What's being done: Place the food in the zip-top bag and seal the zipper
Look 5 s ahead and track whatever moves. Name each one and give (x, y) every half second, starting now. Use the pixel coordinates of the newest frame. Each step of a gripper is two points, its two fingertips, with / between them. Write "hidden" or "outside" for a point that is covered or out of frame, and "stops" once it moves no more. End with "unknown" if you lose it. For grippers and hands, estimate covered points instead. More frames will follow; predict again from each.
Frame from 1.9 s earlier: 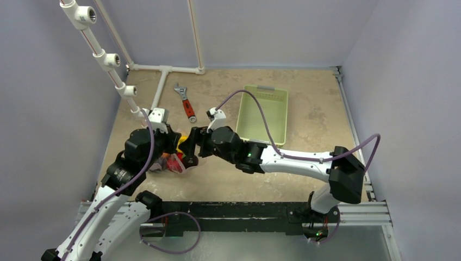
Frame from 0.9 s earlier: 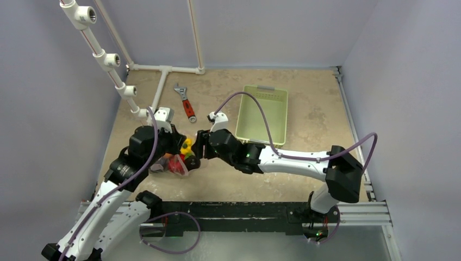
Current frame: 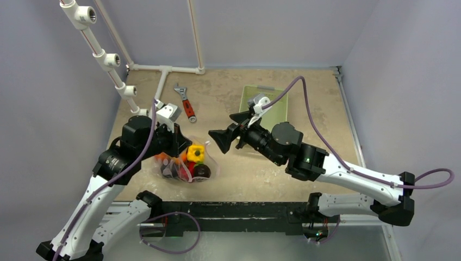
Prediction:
clear zip-top bag with food: (186, 162) (190, 169) (194, 175) (195, 175) (193, 176) (192, 175) (193, 173) (192, 179) (190, 181) (190, 182) (192, 187)
yellow bell pepper: (196, 154) (201, 166) (206, 179) (208, 180) (208, 179) (207, 179) (207, 178) (210, 180) (209, 180) (210, 181) (211, 185)
round red fruit: (188, 169) (187, 176) (186, 183) (186, 182) (186, 184) (184, 183) (186, 185) (190, 192) (190, 193) (189, 193) (193, 199)
round dark purple fruit: (202, 172) (193, 181) (183, 191) (182, 193) (184, 193) (181, 193) (181, 191) (181, 195) (173, 193) (173, 194) (175, 200)
robot's left gripper: (192, 142)/(192, 142) (196, 146)/(196, 146) (198, 151)/(198, 151) (197, 149)/(197, 149) (197, 149)/(197, 149) (196, 148)/(196, 148) (195, 147)/(195, 147) (189, 148)/(192, 153) (187, 144)/(195, 162) (199, 155)/(202, 174) (200, 159)/(203, 177)
robot's right gripper: (210, 131)/(229, 116) (210, 152)/(222, 128) (224, 161)/(227, 136) (216, 174)/(217, 155) (207, 178)/(207, 164) (204, 169)/(204, 165) (205, 165)/(205, 165) (209, 168)/(209, 168) stops

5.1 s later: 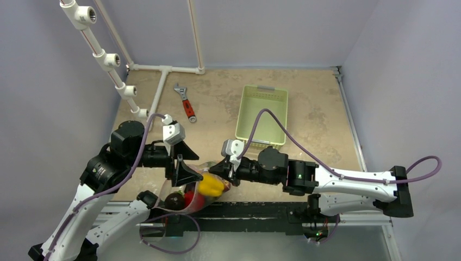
clear zip-top bag with food: (192, 188) (188, 183) (188, 180) (189, 178) (190, 181) (191, 185) (190, 188) (192, 188) (193, 188) (200, 186) (201, 188)
yellow bell pepper: (211, 185) (207, 177) (206, 172) (206, 171) (205, 174) (206, 180) (205, 183) (206, 183) (207, 183) (210, 184) (211, 187)
round red fruit: (193, 200) (189, 192) (188, 188) (191, 189) (189, 192) (189, 198) (188, 200) (188, 201) (189, 199) (189, 193) (190, 194)
round dark purple fruit: (175, 201) (170, 190) (169, 187) (171, 189) (169, 192) (167, 196) (166, 199) (166, 199) (166, 197) (170, 185) (171, 186)
robot's left gripper: (200, 159)/(203, 177) (198, 155)/(203, 172) (199, 158)/(203, 169) (200, 162)/(200, 162) (199, 162)/(199, 162) (198, 169)/(198, 169) (198, 171)/(198, 171) (198, 172)/(198, 172) (197, 173)/(197, 173) (196, 161)/(198, 177) (202, 154)/(203, 170)
robot's right gripper: (208, 170)/(208, 170) (208, 164)/(208, 164) (209, 156)/(209, 156) (207, 152)/(207, 152) (208, 170)/(215, 149) (203, 175)/(208, 154) (200, 171)/(202, 162) (199, 166)/(200, 164) (198, 166)/(198, 166) (199, 169)/(199, 169) (199, 175)/(199, 175)

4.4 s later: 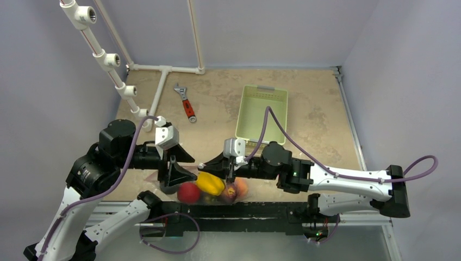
robot's left gripper: (196, 163)/(197, 177) (201, 154)/(202, 171) (205, 162)/(204, 175) (205, 169)/(204, 176) (204, 174)/(204, 176) (205, 172)/(204, 178) (206, 174)/(206, 174) (206, 172)/(206, 172) (204, 169)/(204, 169) (195, 165)/(195, 166) (188, 165)/(188, 165)
robot's right gripper: (198, 168)/(198, 168) (199, 174)/(199, 174) (199, 176)/(199, 176) (199, 176)/(199, 176) (201, 175)/(201, 175) (201, 175)/(201, 175) (201, 175)/(201, 175) (205, 172)/(205, 172) (211, 165)/(211, 165) (216, 155)/(216, 155) (222, 146)/(222, 146)

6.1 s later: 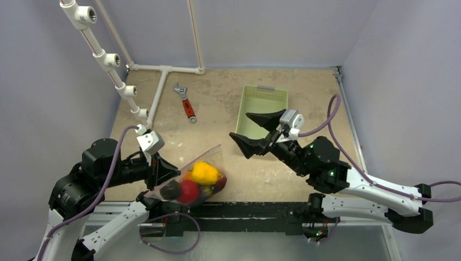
clear zip-top bag with food: (192, 180) (192, 183) (192, 186) (192, 185) (194, 181) (202, 170) (206, 166) (209, 159) (214, 151) (210, 158) (205, 165)
yellow bell pepper: (205, 173) (205, 175) (206, 178) (205, 174) (208, 172) (214, 161) (218, 155) (222, 151) (228, 147) (224, 151) (218, 156)
round red fruit: (187, 192) (188, 193) (188, 195) (189, 192) (191, 188) (199, 177) (201, 172) (205, 164) (208, 155) (204, 163) (200, 172)
round dark purple fruit: (171, 190) (172, 191) (174, 192) (176, 191) (177, 186) (186, 175) (190, 167) (193, 158) (196, 149) (192, 157) (187, 167)
robot's left gripper: (180, 171)/(180, 171) (183, 173)/(183, 173) (186, 173)/(186, 174) (188, 171)/(188, 171) (188, 167)/(188, 167) (184, 166)/(184, 166) (177, 164)/(177, 164) (170, 159)/(174, 164) (160, 144)/(172, 156) (169, 129)/(185, 146) (193, 134)/(203, 155)
robot's right gripper: (231, 132)/(245, 114) (206, 160)/(210, 133) (196, 170)/(196, 147) (194, 164)/(194, 164) (198, 159)/(198, 159) (208, 147)/(208, 147) (214, 138)/(214, 138) (220, 135)/(220, 135) (220, 133)/(220, 133) (215, 139)/(215, 139) (210, 141)/(210, 141)

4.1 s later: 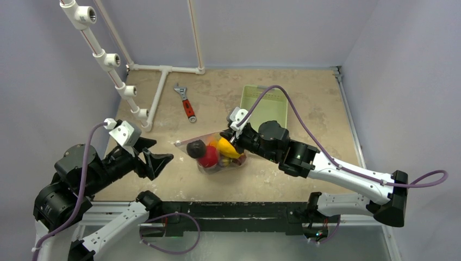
clear zip-top bag with food: (214, 151) (209, 159) (206, 165) (208, 162) (210, 161) (208, 157) (201, 142) (200, 128) (201, 127) (200, 133) (199, 136)
yellow bell pepper: (228, 148) (222, 152) (218, 155) (218, 154) (221, 153) (220, 149) (208, 132) (206, 117) (210, 119) (213, 130) (212, 136)
round red fruit: (207, 156) (203, 165) (200, 171) (206, 169) (208, 167) (202, 163) (195, 150) (196, 137) (196, 135) (192, 141) (190, 144)
round dark purple fruit: (196, 149) (191, 159) (188, 167) (192, 167) (194, 164) (191, 157) (188, 145) (190, 132) (194, 136) (194, 150) (192, 154)
robot's left gripper: (159, 142)/(172, 155) (173, 128)/(189, 146) (196, 135)/(205, 156) (204, 141)/(212, 159) (211, 149)/(211, 149) (207, 143)/(207, 143) (198, 125)/(198, 125) (195, 103)/(195, 103) (214, 118)/(214, 118) (214, 141)/(214, 141) (202, 140)/(203, 141)
robot's right gripper: (220, 133)/(220, 133) (214, 140)/(214, 140) (210, 141)/(210, 141) (209, 141)/(209, 141) (209, 140)/(209, 140) (222, 133)/(226, 125) (238, 128)/(246, 118) (246, 129)/(255, 120) (247, 128)/(259, 117) (244, 126)/(260, 116) (236, 128)/(256, 122)

